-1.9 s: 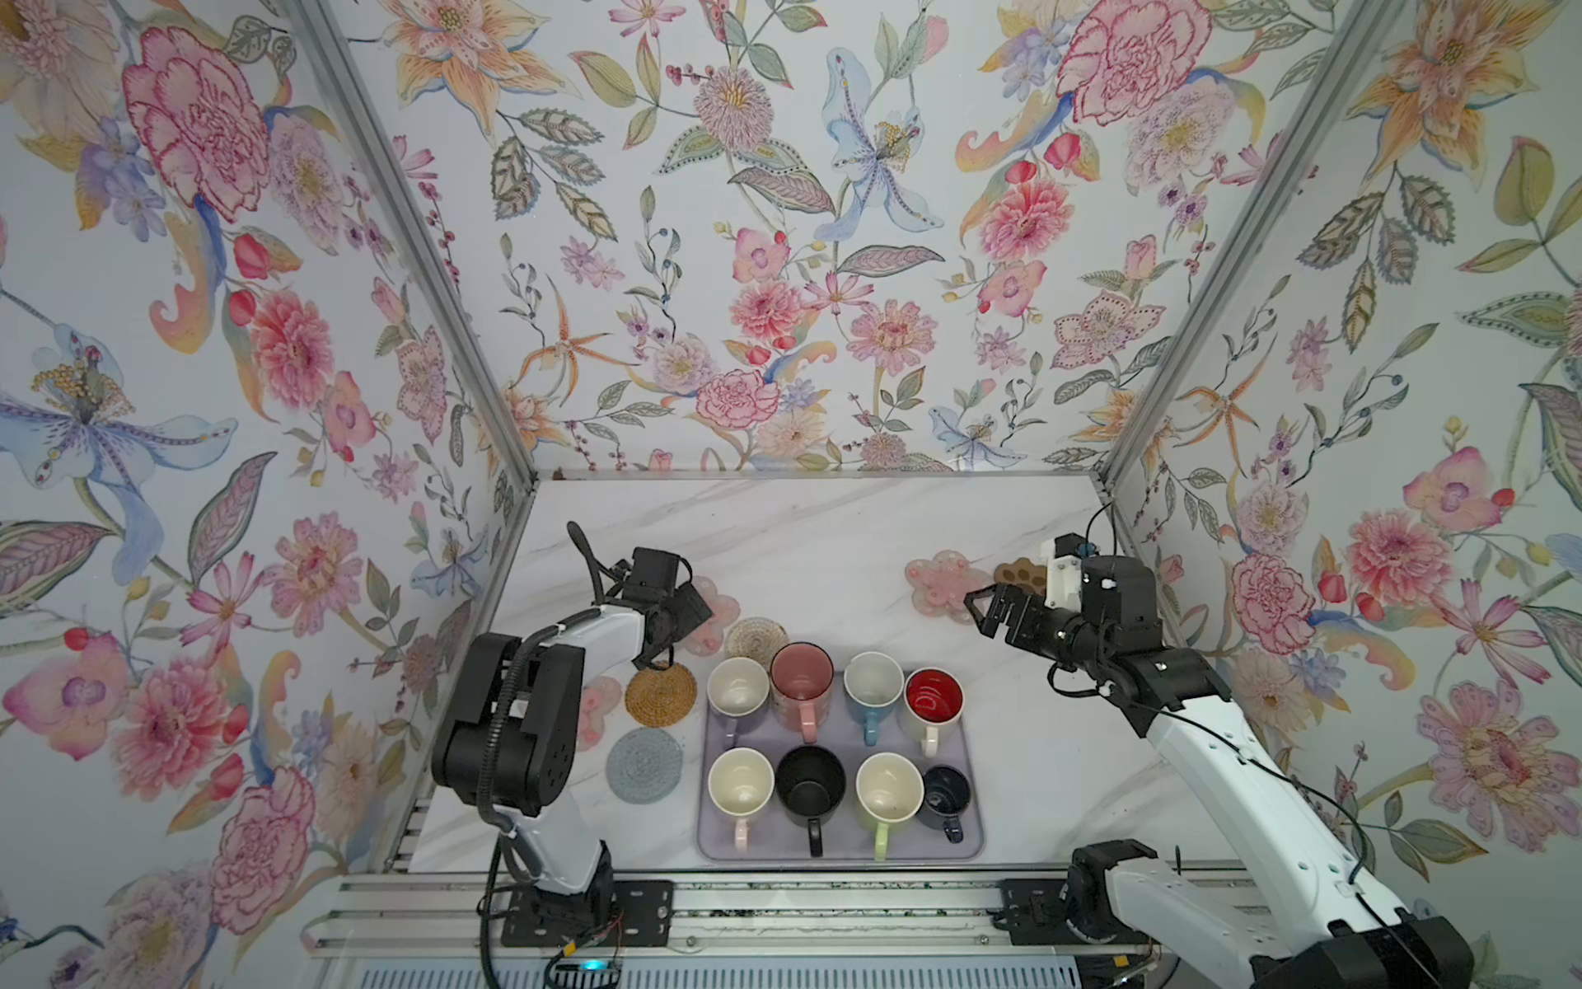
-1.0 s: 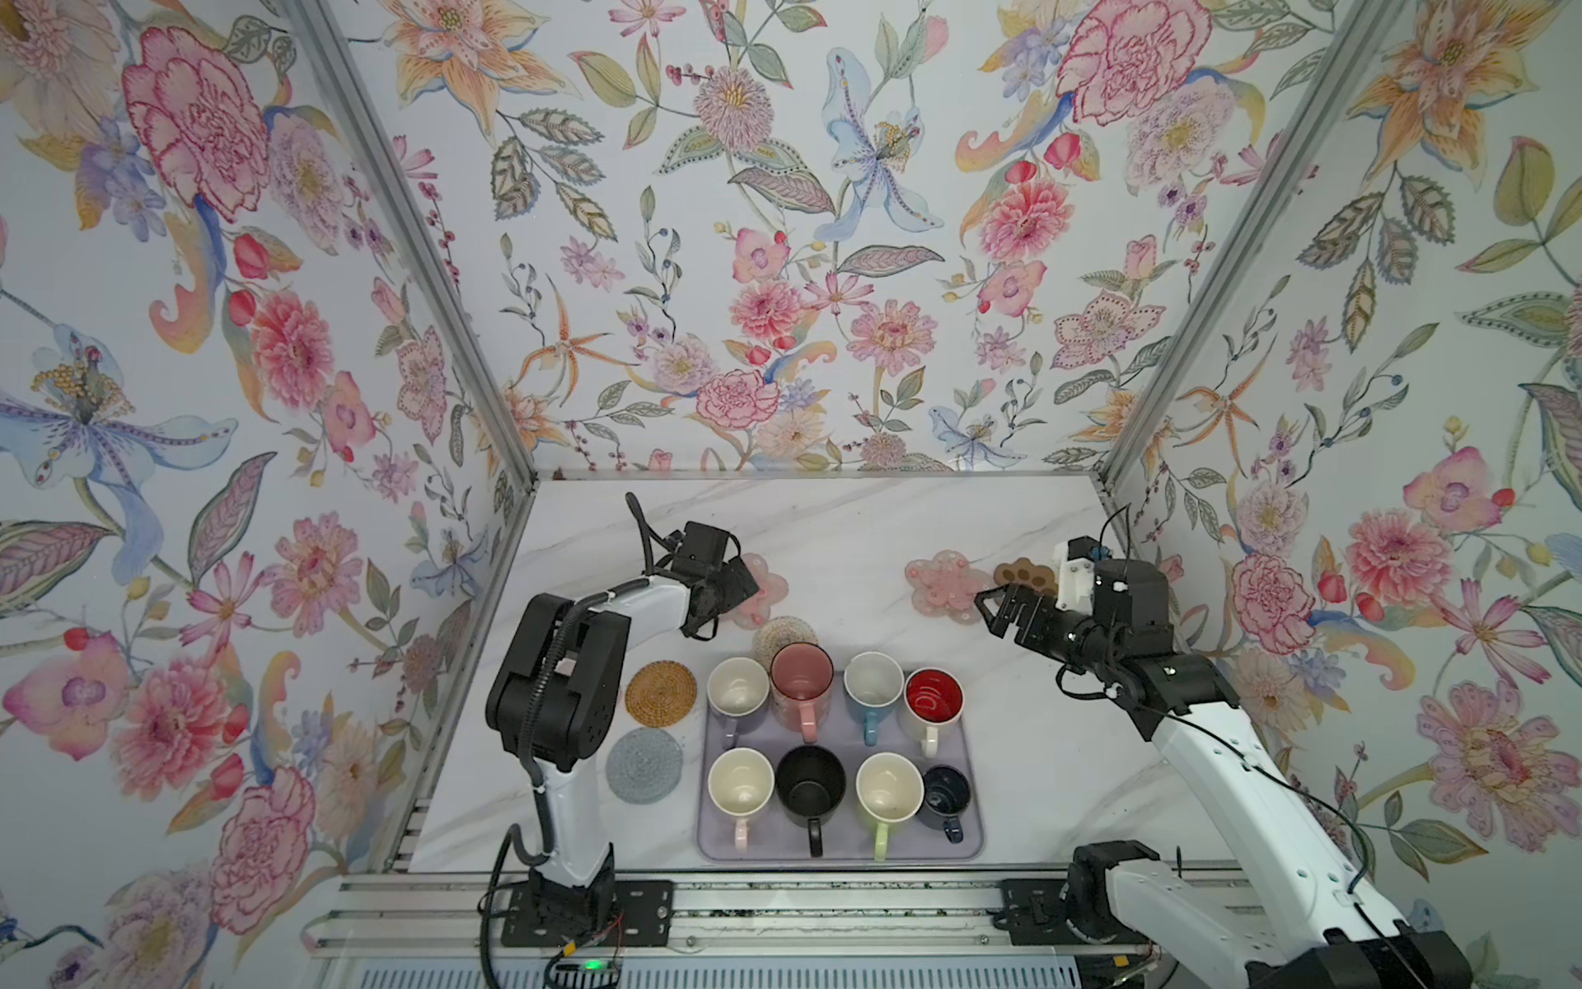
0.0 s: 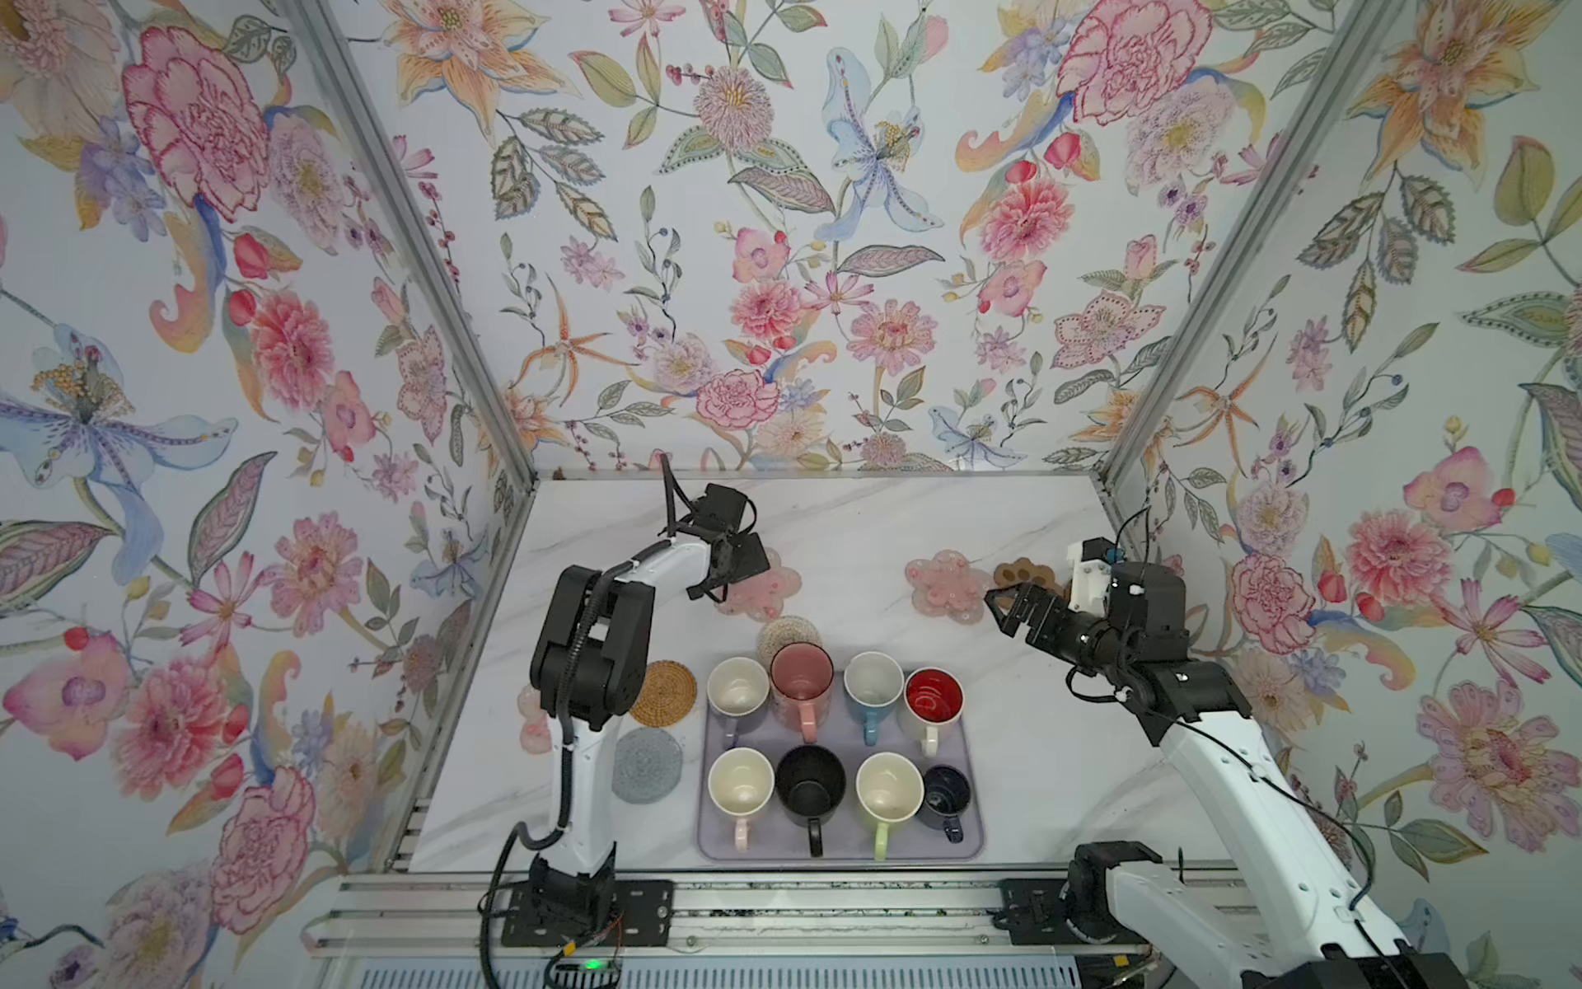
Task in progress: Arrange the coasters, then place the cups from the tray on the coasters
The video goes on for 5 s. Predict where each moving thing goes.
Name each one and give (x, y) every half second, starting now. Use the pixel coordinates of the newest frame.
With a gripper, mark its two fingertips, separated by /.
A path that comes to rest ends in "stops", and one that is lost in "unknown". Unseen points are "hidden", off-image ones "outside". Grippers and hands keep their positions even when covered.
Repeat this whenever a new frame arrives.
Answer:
pink flower-shaped coaster: (761, 586) (761, 586) (780, 585) (798, 584) (813, 581) (828, 579) (841, 580) stops
left gripper: (756, 556)/(766, 571) (759, 559)/(769, 574) (782, 560)/(792, 575) (806, 561)/(816, 576) (819, 554)/(831, 567) (833, 546)/(845, 559) stops

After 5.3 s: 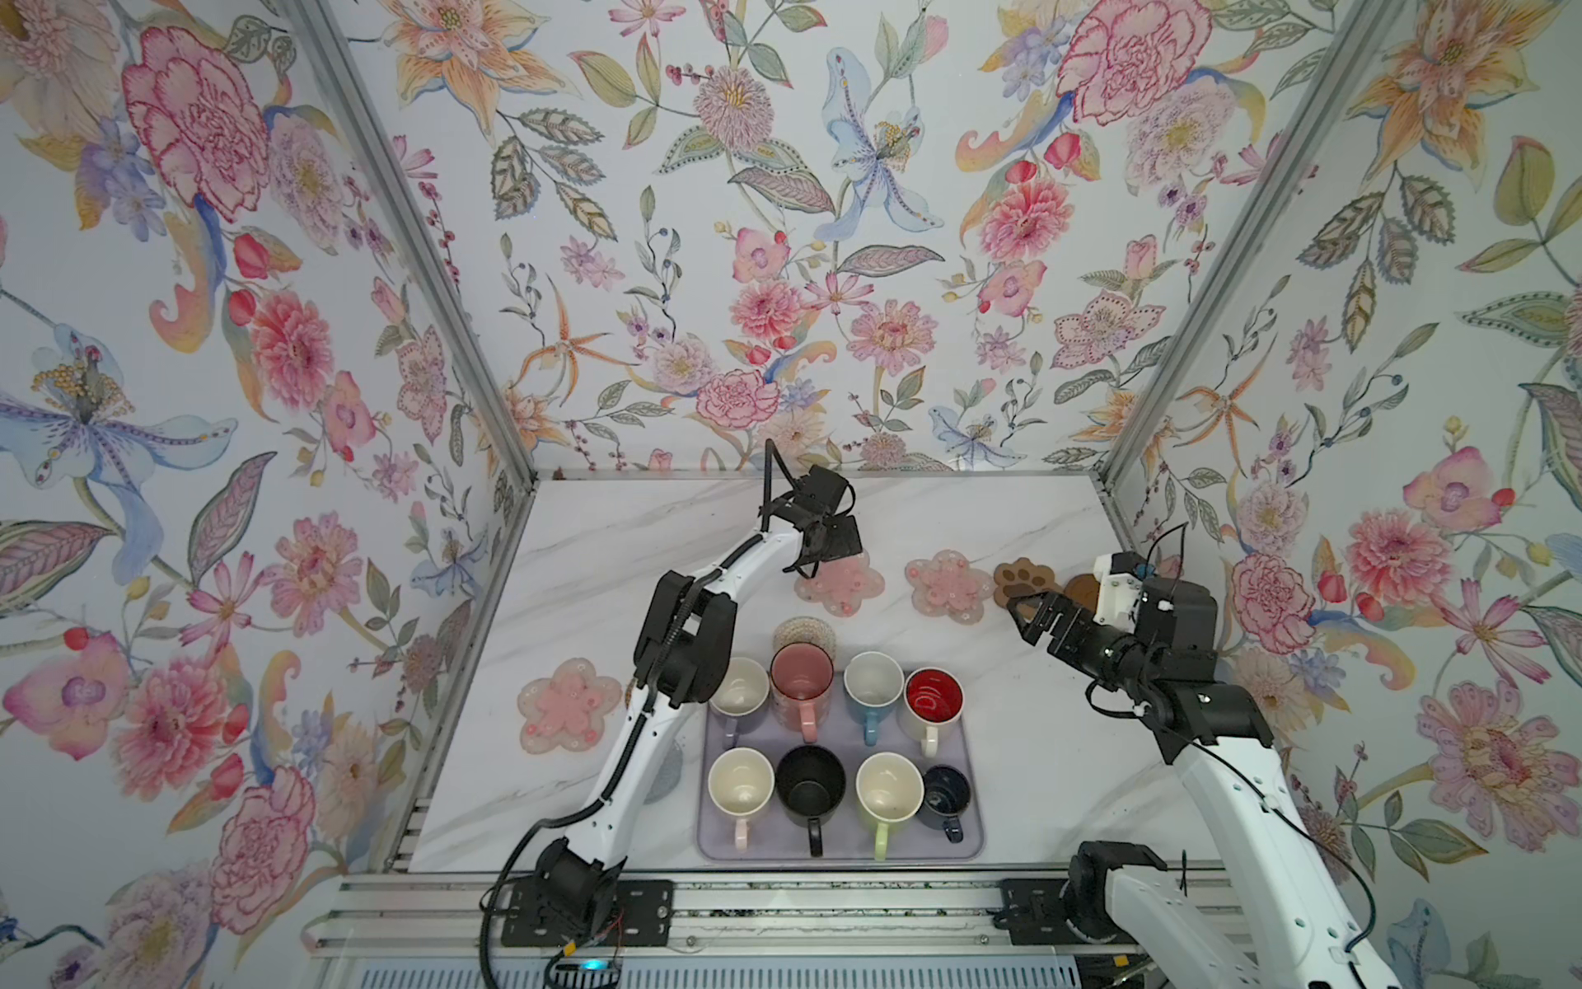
round cream coaster: (803, 643) (803, 643) (803, 643) (803, 643) (803, 643) (803, 643) (803, 643) (803, 643) (801, 640) (790, 627) (780, 614)
left gripper: (848, 541)/(860, 554) (860, 549)/(873, 561) (868, 549)/(880, 561) (876, 553)/(888, 565) (876, 546)/(888, 560) (850, 559)/(863, 574) (857, 602)/(867, 614) (865, 618)/(875, 630) (861, 623)/(871, 635) (850, 608)/(861, 620) (839, 593)/(851, 605)

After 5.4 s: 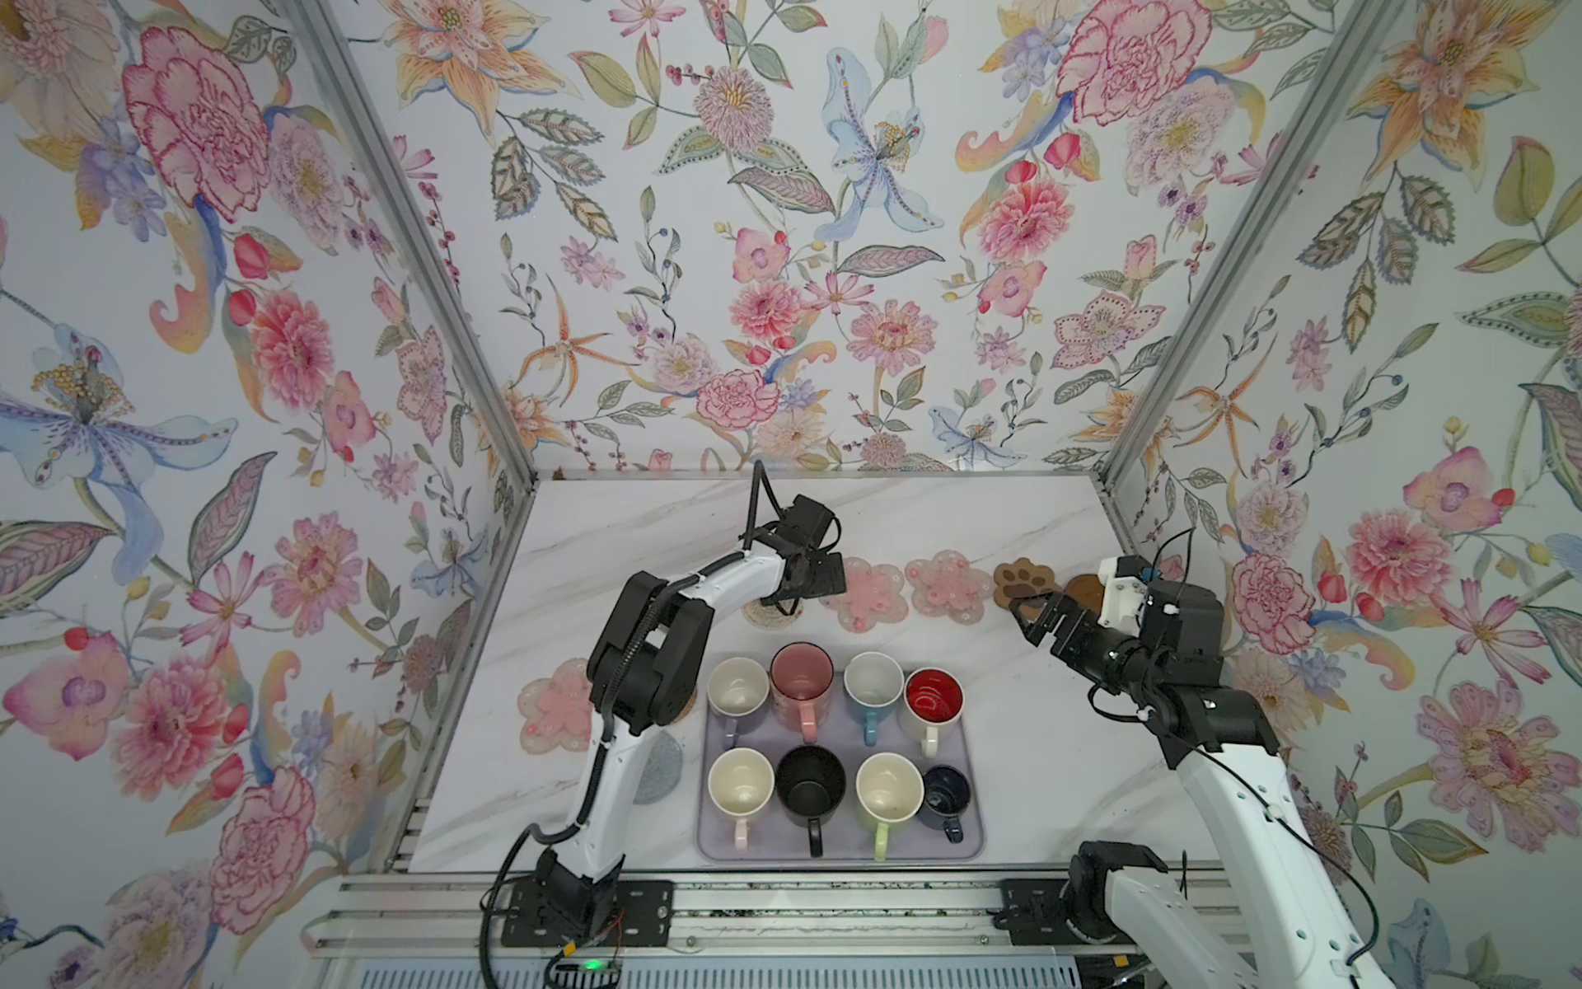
left gripper: (831, 581)/(843, 593) (833, 571)/(845, 586) (838, 569)/(850, 581) (836, 568)/(848, 580) (834, 567)/(847, 579) (810, 571)/(822, 585) (753, 610)/(763, 629) (710, 659)/(720, 677) (700, 654)/(710, 671) (706, 638)/(717, 654) (712, 622)/(724, 637)
right gripper: (1009, 603)/(1026, 640) (1009, 601)/(1026, 638) (1009, 598)/(1026, 638) (1009, 598)/(1026, 638) (1009, 598)/(1026, 638) (998, 597)/(1017, 635) (970, 593)/(993, 627) (953, 587)/(975, 620) stops

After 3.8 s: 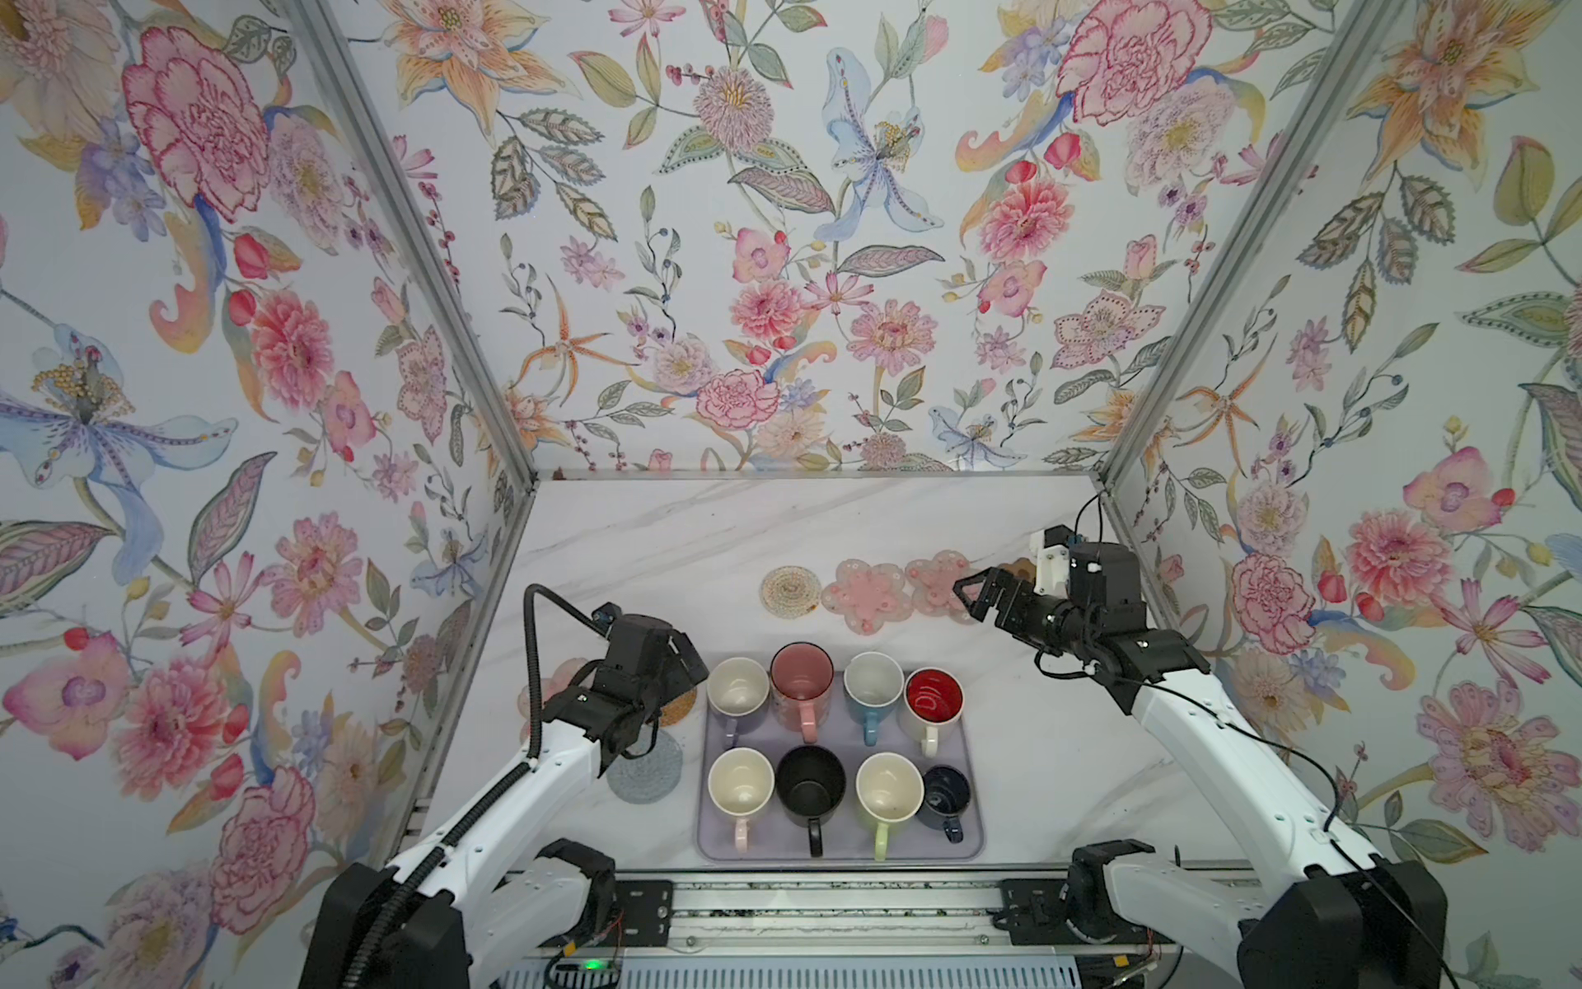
round tan woven coaster: (660, 692) (664, 681) (669, 669) (675, 653) (688, 629) (700, 615) (714, 607) (723, 604) stops
left gripper: (697, 660)/(707, 677) (703, 644)/(714, 661) (709, 628)/(721, 644) (717, 611)/(729, 626) (727, 589)/(739, 604) (737, 575)/(749, 590) (751, 570)/(763, 584) (762, 569)/(775, 584) (743, 539)/(755, 564) (696, 575)/(712, 606) (645, 645)/(663, 670)
right gripper: (952, 586)/(974, 618) (953, 585)/(976, 618) (955, 584)/(978, 618) (958, 585)/(979, 618) (968, 579)/(986, 612) (974, 574)/(991, 608) (980, 572)/(995, 606) (985, 571)/(999, 606) (989, 571)/(1003, 606) (986, 571)/(1001, 606) (975, 573)/(993, 608)

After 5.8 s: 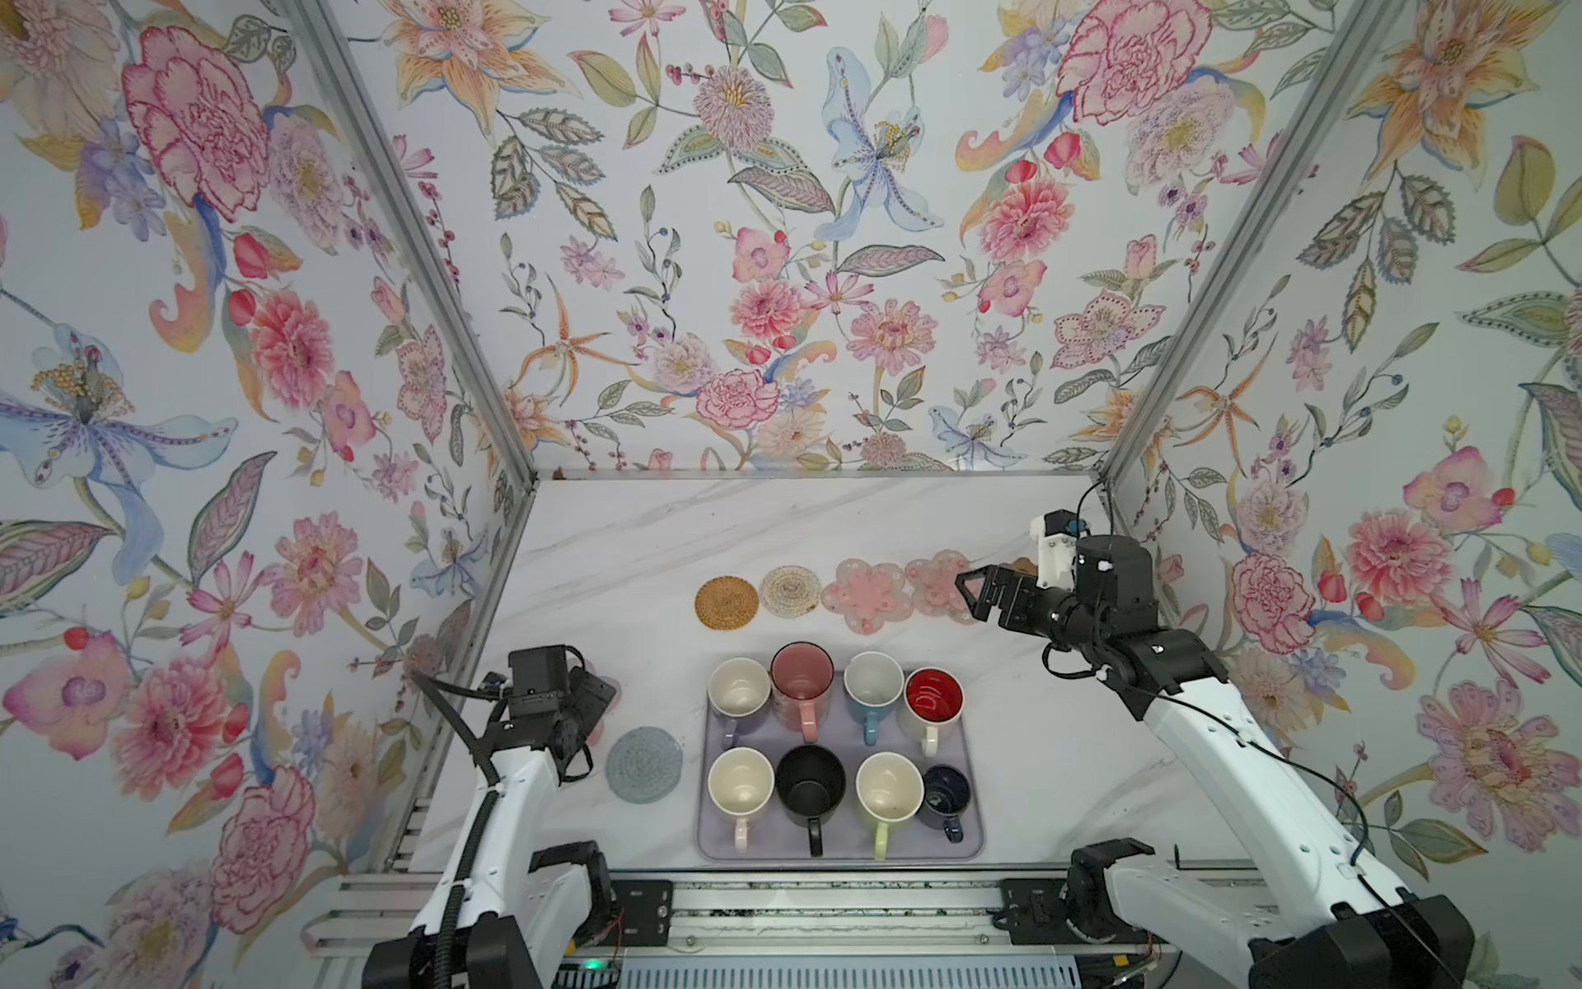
pink flower-shaped coaster: (569, 705) (569, 705) (569, 705) (570, 702) (573, 698) (574, 696) (576, 690) (578, 673) (581, 658) stops
left gripper: (603, 677)/(618, 692) (598, 680)/(613, 692) (600, 676)/(615, 689) (602, 670)/(617, 682) (605, 661)/(620, 674) (606, 669)/(621, 682) (608, 665)/(623, 680) (625, 645)/(640, 660) (648, 613)/(663, 628) (603, 618)/(618, 633) (577, 628)/(592, 643)

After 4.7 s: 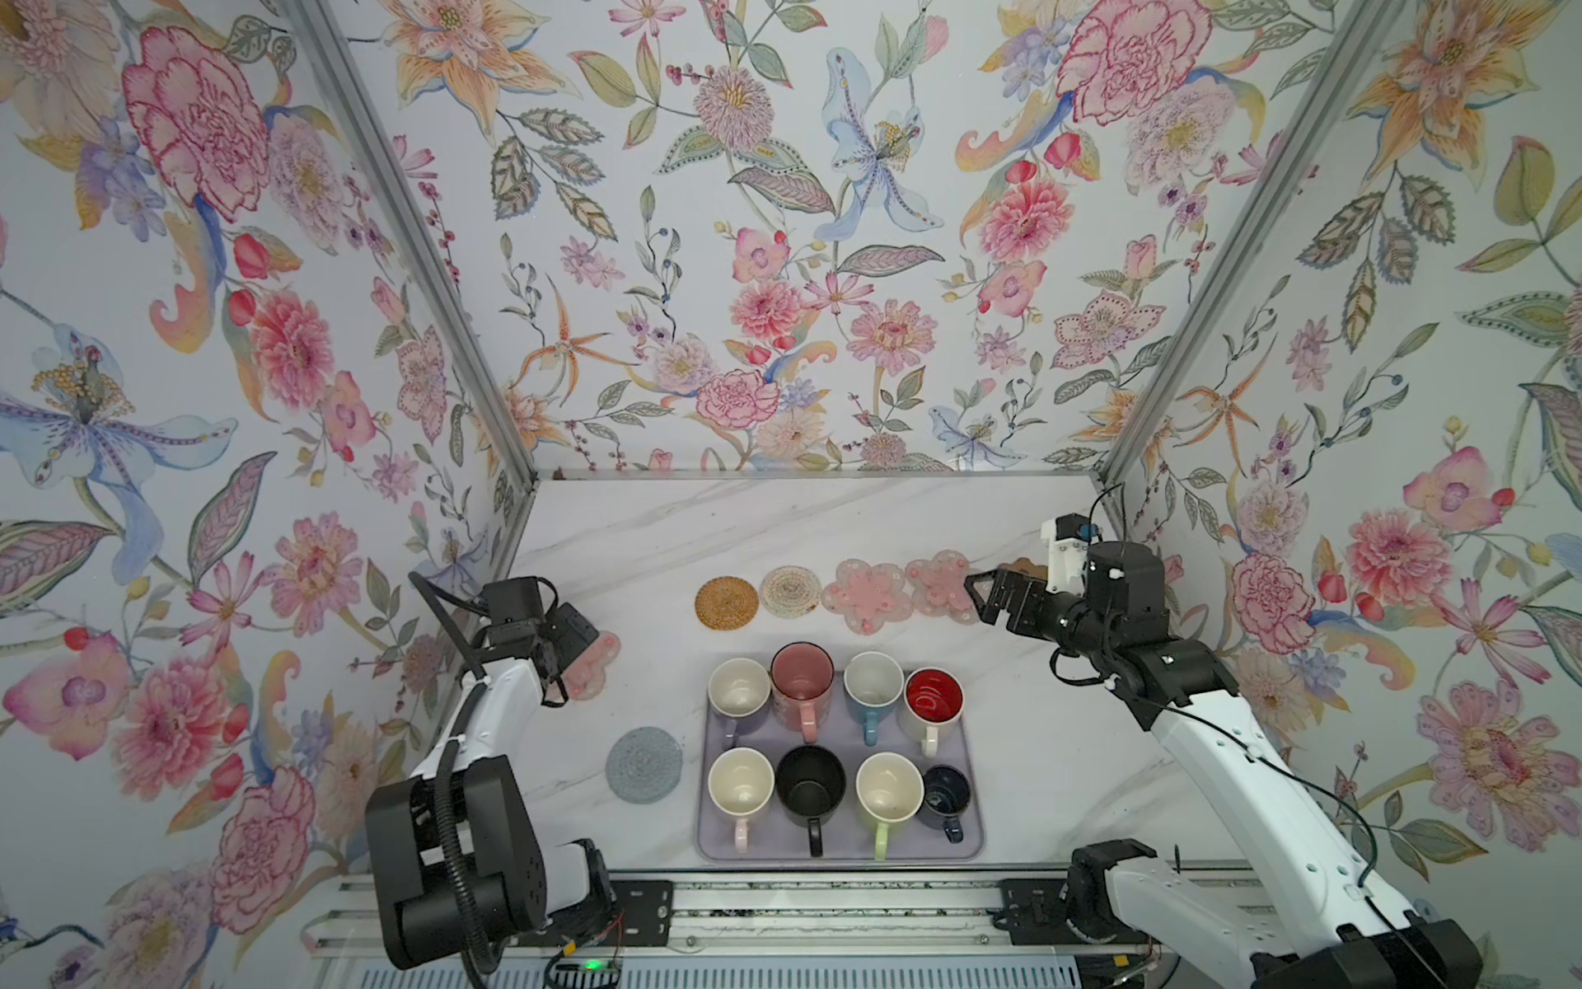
pink flower-shaped coaster: (573, 658) (573, 658) (573, 658) (573, 658) (581, 650) (593, 638) (593, 638) (593, 638) (599, 636) (619, 621) (639, 603)
left gripper: (586, 621)/(601, 635) (580, 633)/(595, 648) (585, 635)/(599, 650) (589, 632)/(603, 647) (606, 620)/(619, 634) (620, 606)/(635, 620) (605, 611)/(620, 626) (591, 617)/(606, 632) (590, 614)/(603, 629) (613, 603)/(625, 618) (639, 593)/(652, 608)

